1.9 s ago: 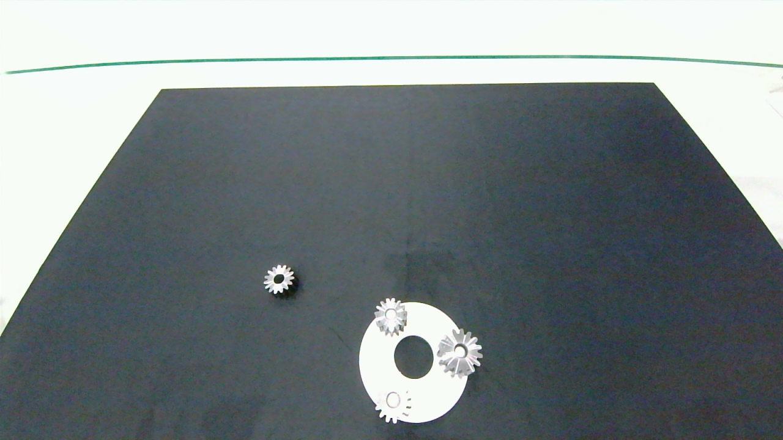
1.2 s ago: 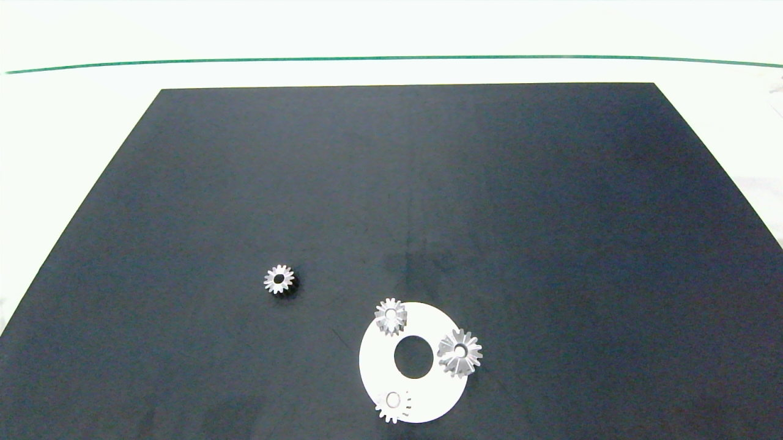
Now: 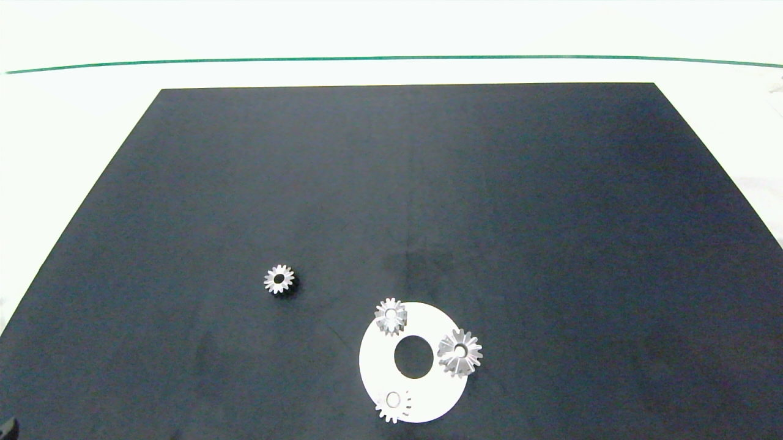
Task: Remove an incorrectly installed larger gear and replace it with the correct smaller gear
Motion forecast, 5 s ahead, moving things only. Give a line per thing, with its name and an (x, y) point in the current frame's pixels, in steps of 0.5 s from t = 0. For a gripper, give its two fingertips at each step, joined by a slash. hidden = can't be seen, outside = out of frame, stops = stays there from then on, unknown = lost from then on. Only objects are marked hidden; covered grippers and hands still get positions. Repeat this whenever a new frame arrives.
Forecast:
robot's left gripper: outside/(7, 428) outside/(89, 285) outside/(102, 282) outside/(74, 281) outside/(68, 281) stops
robot's right gripper: outside (727, 348)/outside (610, 369)/(657, 295) (518, 376)/(561, 302) (474, 392)/(514, 316) (449, 378)/(490, 309) (449, 379)/(483, 321) (454, 374)/(480, 327) (454, 365)/(475, 330) (450, 358)/(466, 333) (461, 364)/(476, 335)

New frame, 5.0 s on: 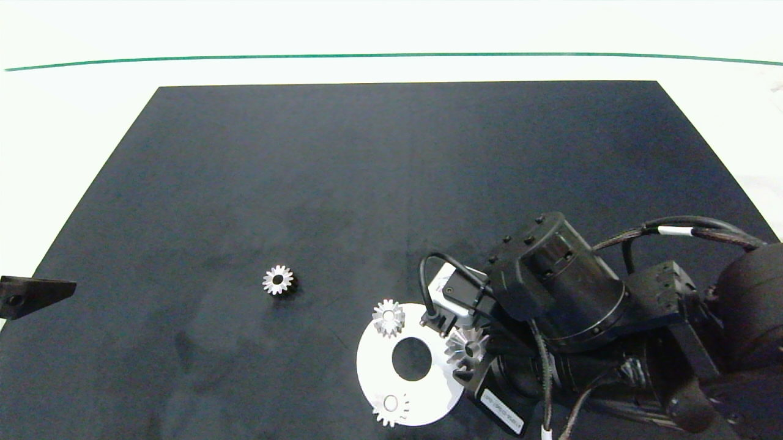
large silver gear: (467, 348) (517, 347) (530, 354) (528, 357) stops
robot's left gripper: outside/(68, 287) outside/(69, 288) outside/(74, 290) outside/(76, 291) (4, 243)/(113, 261) (187, 232)/(265, 262) (282, 266)/(349, 298) (275, 257)/(336, 291) (251, 260)/(312, 288) (262, 262)/(322, 288) (257, 267)/(316, 291)
robot's right gripper: (461, 364)/(476, 335) (512, 364)/(527, 337) (522, 366)/(538, 342) (509, 387)/(549, 323) (588, 345)/(646, 283) (735, 292)/outside (782, 266)/outside outside outside stops

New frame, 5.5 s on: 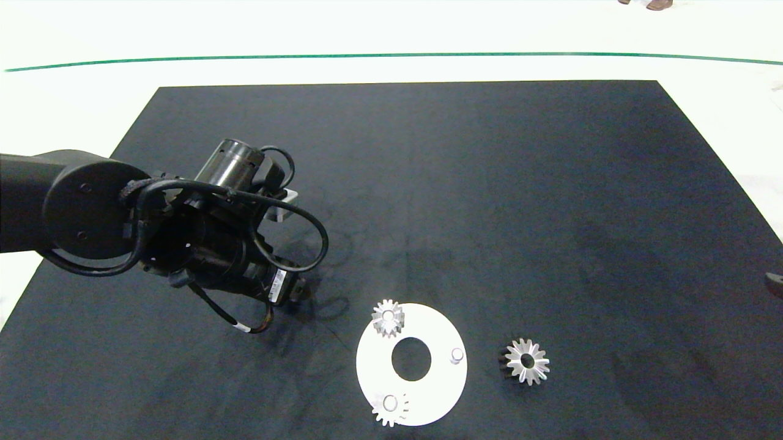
robot's left gripper: (253, 272)/(304, 293) (258, 271)/(300, 289) (262, 275)/(295, 289) (266, 277)/(290, 287) (270, 281)/(285, 287) (271, 269)/(282, 274) (303, 284)/(316, 295) (380, 315)/(393, 329) (422, 339)/(435, 353) (463, 340)/(477, 356) (465, 346)/(477, 361)
robot's right gripper: (779, 274)/outside (777, 275)/outside (777, 275)/outside (776, 276)/outside (776, 275)/outside (777, 274)/outside (781, 281)/outside outside outside stops

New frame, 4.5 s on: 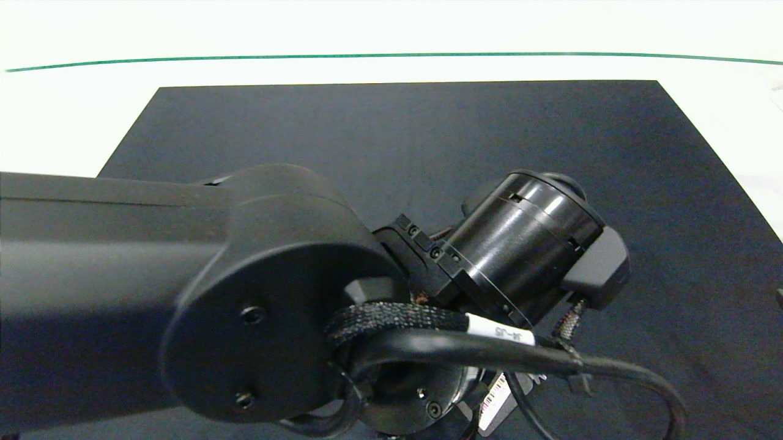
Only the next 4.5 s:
robot's left gripper: (464, 341)/(478, 357) (465, 346)/(477, 362) (458, 346)/(470, 361) (458, 349)/(469, 364) (458, 351)/(469, 366) (456, 349)/(466, 364) (441, 331)/(474, 374) (430, 317)/(488, 390) (373, 266)/(436, 325) (106, 173)/(209, 194)

